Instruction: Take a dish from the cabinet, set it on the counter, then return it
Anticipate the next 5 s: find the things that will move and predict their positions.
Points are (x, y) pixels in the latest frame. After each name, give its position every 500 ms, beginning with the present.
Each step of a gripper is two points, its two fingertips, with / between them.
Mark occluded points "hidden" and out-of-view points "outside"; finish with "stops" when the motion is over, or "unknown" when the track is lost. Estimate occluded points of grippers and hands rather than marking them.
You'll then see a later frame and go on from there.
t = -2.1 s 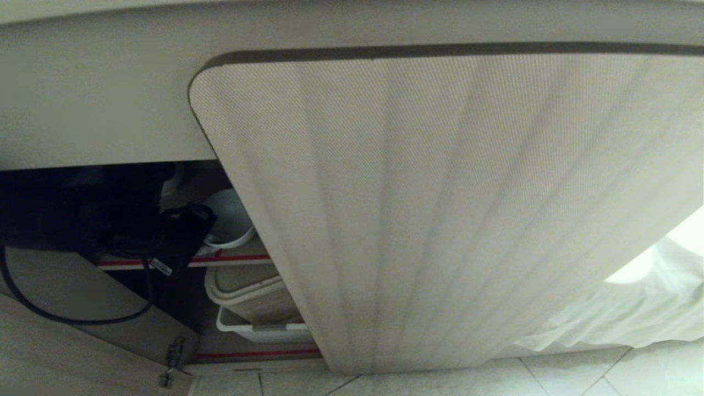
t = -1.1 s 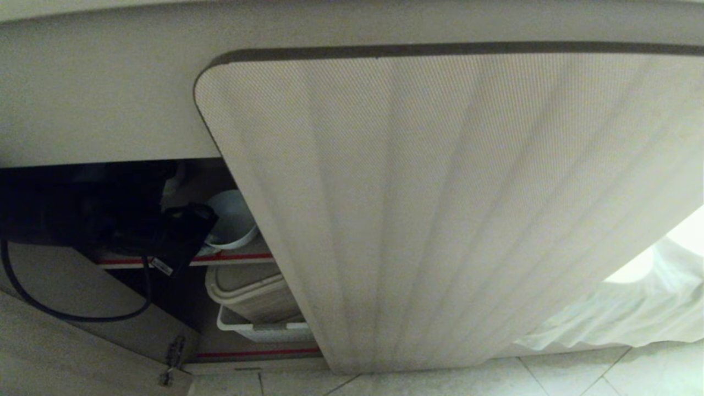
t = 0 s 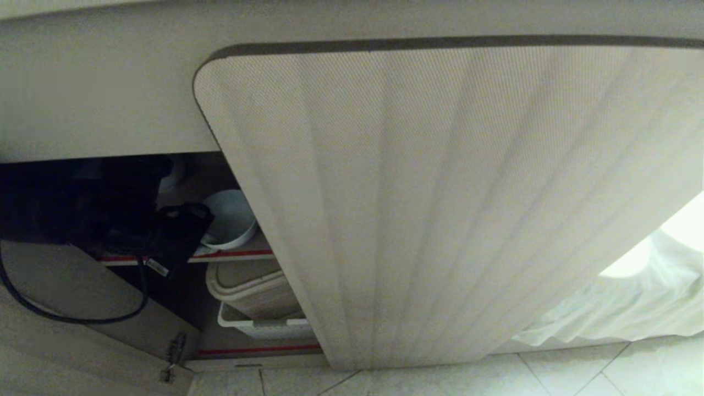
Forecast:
robot's left gripper: (212, 251)/(215, 246) (205, 254)/(208, 249) (202, 260)/(204, 255) (203, 256)/(206, 251) (205, 250)/(207, 245) (204, 248)/(206, 243) (202, 248)/(205, 243) (199, 251)/(205, 237) (193, 264)/(211, 227) (190, 265)/(212, 219) (184, 263)/(208, 215)

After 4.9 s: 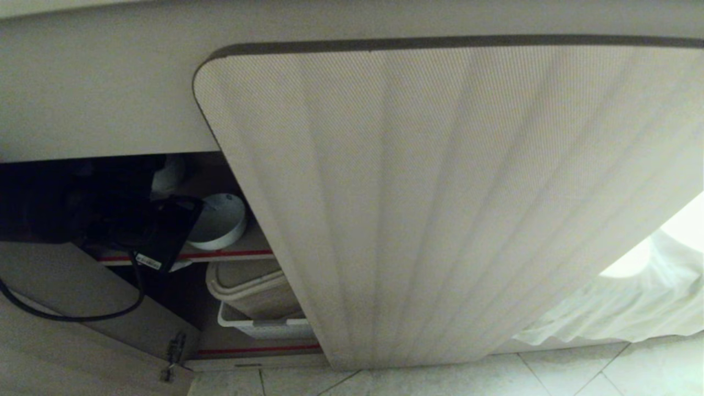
robot's left gripper: (186, 264)/(209, 217) (180, 261)/(206, 212) (174, 267)/(205, 220) (168, 263)/(205, 221) (170, 269)/(211, 229) (167, 274)/(211, 235) (160, 271)/(204, 230) (159, 274)/(188, 250) (162, 266)/(164, 265) (141, 298)/(143, 297) (134, 362)/(136, 361)

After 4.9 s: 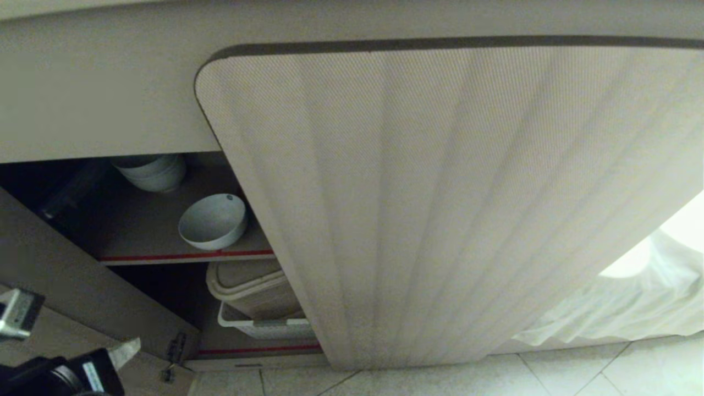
robot's left gripper: (133, 346)/(135, 345) (149, 376)/(151, 376) (182, 330)/(184, 329) (201, 299)/(203, 298) (212, 288)/(213, 288) (214, 286)/(215, 285) (213, 278)/(215, 278) (212, 275)/(213, 275) (216, 265)/(218, 264) (211, 259)/(213, 258) (210, 259)/(212, 259)

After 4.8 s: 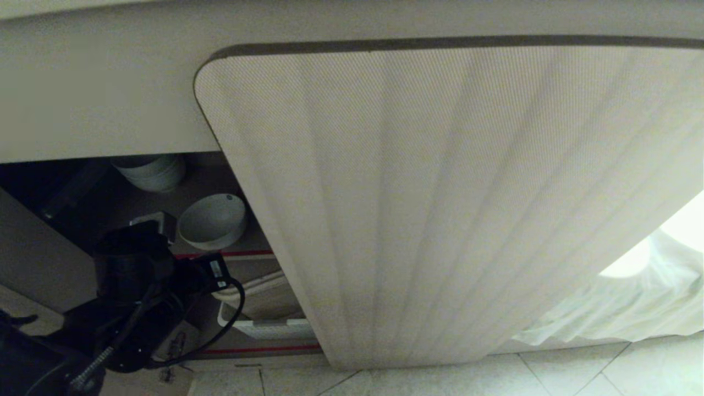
robot's left gripper: (210, 259)/(211, 258) (214, 255)/(215, 254) (214, 250)/(216, 249) (215, 247)/(217, 246) (216, 247)/(218, 246) (209, 255)/(211, 254) (193, 277)/(195, 277) (173, 308)/(174, 307) (148, 332)/(150, 331) (119, 337)/(121, 337) (84, 346)/(86, 346)

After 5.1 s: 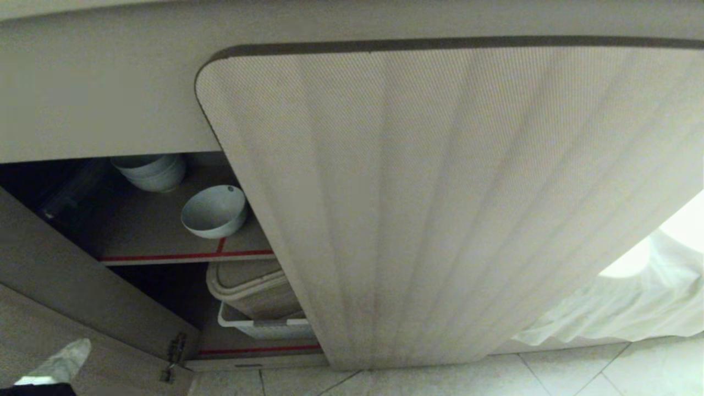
white bowl: (215, 212) (215, 212) (215, 212) (215, 212) (215, 212) (215, 212) (215, 212) (226, 192) (241, 163) (249, 147) (256, 133)
robot's left gripper: (79, 349)/(81, 348) (43, 382)/(45, 382) outside outside stops

